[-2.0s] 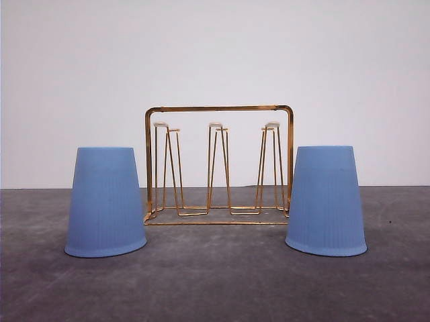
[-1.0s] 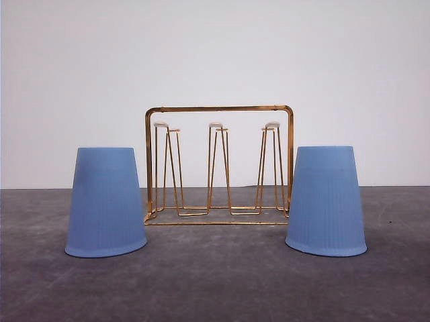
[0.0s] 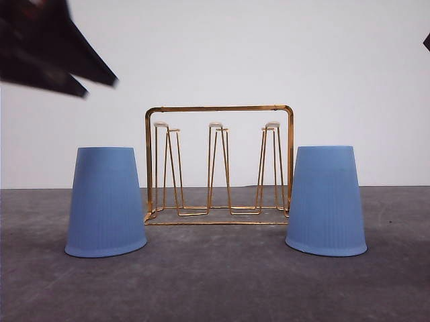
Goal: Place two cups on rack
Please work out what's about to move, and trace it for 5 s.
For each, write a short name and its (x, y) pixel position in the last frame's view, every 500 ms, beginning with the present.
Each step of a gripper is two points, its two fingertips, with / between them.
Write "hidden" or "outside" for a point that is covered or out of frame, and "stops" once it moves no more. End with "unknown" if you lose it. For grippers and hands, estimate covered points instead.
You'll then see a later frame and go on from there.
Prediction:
blue ribbed cup: (105, 202) (107, 201) (116, 148) (138, 92) (157, 144) (160, 158) stops
blue ribbed cup: (326, 201) (326, 201) (326, 201) (326, 201) (326, 201) (326, 201) (326, 201) (326, 201) (333, 197) (302, 57) (280, 91)
robot's left gripper: (88, 72)/(106, 61) (119, 176)/(141, 174) (126, 148)/(138, 143) (145, 33)/(159, 26) (162, 142)/(186, 137) (155, 115)/(179, 105) (100, 79)/(119, 66) (18, 94)/(45, 80) stops
robot's right gripper: outside outside outside (429, 43)/outside (429, 42)/outside (429, 43)/outside (403, 65)/(427, 81) (317, 129)/(348, 143) (300, 188)/(318, 194) (277, 50)/(295, 62) (257, 70)/(274, 78)

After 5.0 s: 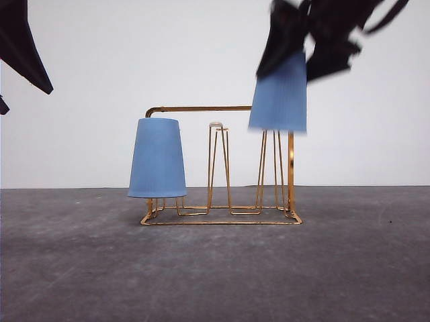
blue ribbed cup: (280, 91) (275, 159) stops
robot's left gripper: (17, 95)/(44, 80) (17, 95)/(45, 80) (5, 93)/(33, 78) outside outside outside outside outside stops
robot's right gripper: (257, 70)/(274, 78) (248, 152)/(276, 160) (284, 90)/(316, 106) (348, 62)/(379, 82) (393, 112)/(394, 113) (387, 101)/(389, 102) (387, 100)/(389, 102) (387, 100)/(388, 101) (389, 100)/(390, 101) outside outside

